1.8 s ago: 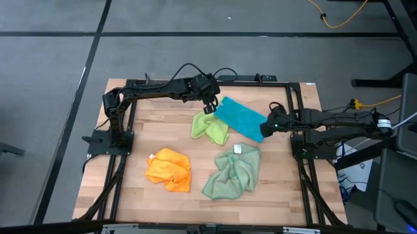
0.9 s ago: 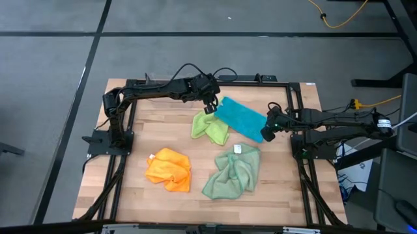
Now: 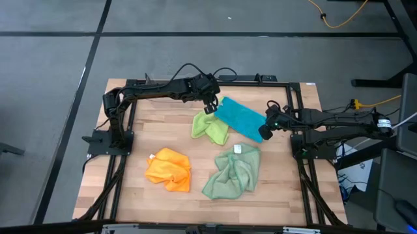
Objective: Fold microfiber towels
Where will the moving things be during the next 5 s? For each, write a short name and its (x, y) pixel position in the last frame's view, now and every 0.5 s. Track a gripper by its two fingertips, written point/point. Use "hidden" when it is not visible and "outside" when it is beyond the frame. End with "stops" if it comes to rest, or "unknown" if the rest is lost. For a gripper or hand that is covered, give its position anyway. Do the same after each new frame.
robot's right gripper: (265, 121)/(266, 121) (262, 120)/(266, 117) (259, 126)/(269, 115) (259, 137)/(267, 123) (262, 140)/(266, 128) (264, 143)/(268, 133) (264, 142)/(267, 132) (260, 142)/(262, 132) (259, 143)/(259, 136) (257, 145)/(257, 141) (253, 147)/(253, 147)

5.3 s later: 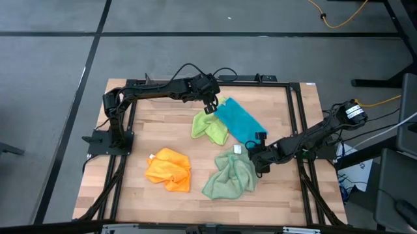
blue microfiber towel: (240, 124) (240, 124) (240, 124) (240, 124) (240, 124) (240, 124) (240, 124) (240, 124) (243, 123) (247, 120) (249, 116)
robot's right gripper: (251, 152)/(251, 151) (252, 151)/(252, 148) (252, 150)/(253, 146) (252, 142)/(253, 139) (256, 140)/(261, 133) (261, 142)/(269, 139) (262, 138)/(270, 138) (261, 135)/(267, 136) (265, 133)/(265, 133) (277, 124)/(277, 124) (279, 112)/(279, 112)

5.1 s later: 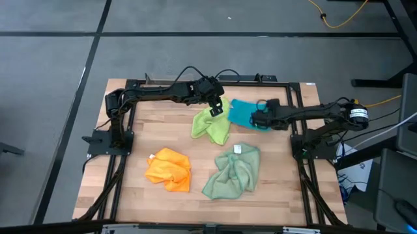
robot's right gripper: (275, 108)/(275, 108) (252, 100)/(252, 100) (240, 100)/(242, 99) (242, 101)/(247, 98) (255, 111)/(260, 110) (247, 111)/(251, 110) (232, 114)/(235, 112) (232, 109)/(236, 106) (234, 117)/(238, 115) (236, 113)/(239, 111) (242, 118)/(246, 116)

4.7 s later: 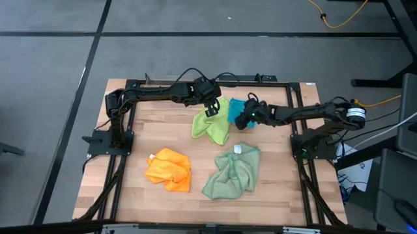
blue microfiber towel: (242, 113) (248, 110) (253, 107) stops
lime green microfiber towel: (212, 122) (212, 122) (212, 122) (212, 122) (212, 122) (212, 122) (212, 122) (213, 122) (213, 122) (214, 121) (222, 112)
robot's left gripper: (212, 94)/(214, 98) (212, 94)/(214, 98) (213, 94)/(214, 97) (194, 90)/(196, 93) (194, 104)/(195, 107) (187, 104)/(190, 107) (188, 99)/(190, 102) stops
robot's right gripper: (240, 113)/(244, 111) (248, 117)/(252, 114) (254, 107)/(258, 104) (247, 117)/(250, 113) (231, 115)/(233, 110) (216, 124)/(216, 119) (209, 130)/(208, 125) (214, 132)/(213, 128) (213, 130)/(213, 129) (217, 122)/(217, 122) (233, 107)/(233, 107)

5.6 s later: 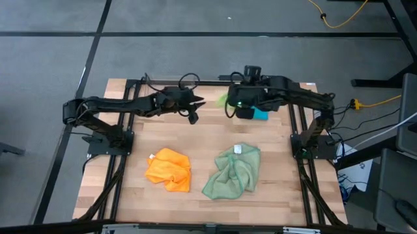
lime green microfiber towel: (231, 102) (232, 100) (232, 99) (228, 99) (225, 101) (224, 107) (221, 114) (210, 116) (208, 124) (204, 138) (202, 153)
robot's left gripper: (205, 100)/(206, 103) (212, 100)/(214, 104) (218, 100)/(219, 103) (219, 100)/(220, 103) (219, 99)/(220, 103) (218, 100)/(218, 100) (215, 97)/(215, 97) (216, 100)/(216, 100) (204, 109)/(204, 109) (206, 120)/(206, 120) (206, 139)/(206, 139)
robot's right gripper: (239, 87)/(239, 87) (240, 85)/(240, 85) (239, 86)/(239, 86) (236, 87)/(236, 87) (233, 89)/(233, 89) (232, 92)/(232, 92) (234, 109)/(236, 104) (238, 111)/(241, 103) (266, 98)/(271, 93) (229, 131)/(230, 125) (221, 127)/(220, 120)

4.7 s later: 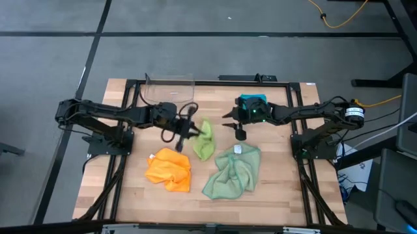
lime green microfiber towel: (204, 140) (200, 162) (204, 145) (206, 146) (209, 129) (211, 109) (211, 112) (213, 122) (217, 138) (212, 134) (209, 132)
robot's left gripper: (205, 137)/(205, 137) (207, 138)/(207, 138) (209, 128)/(209, 128) (210, 125)/(210, 125) (210, 113)/(210, 113) (204, 91)/(204, 91) (201, 96)/(201, 96) (197, 111)/(197, 111) (197, 125)/(197, 125) (195, 116)/(195, 116) (187, 111)/(187, 111)
robot's right gripper: (222, 125)/(222, 118) (225, 138)/(221, 132) (218, 142)/(215, 136) (215, 137)/(213, 131) (215, 122)/(215, 121) (219, 109)/(219, 109) (228, 99)/(229, 99) (239, 100)/(239, 100) (244, 115)/(244, 115) (229, 106)/(229, 106) (221, 106)/(221, 106)

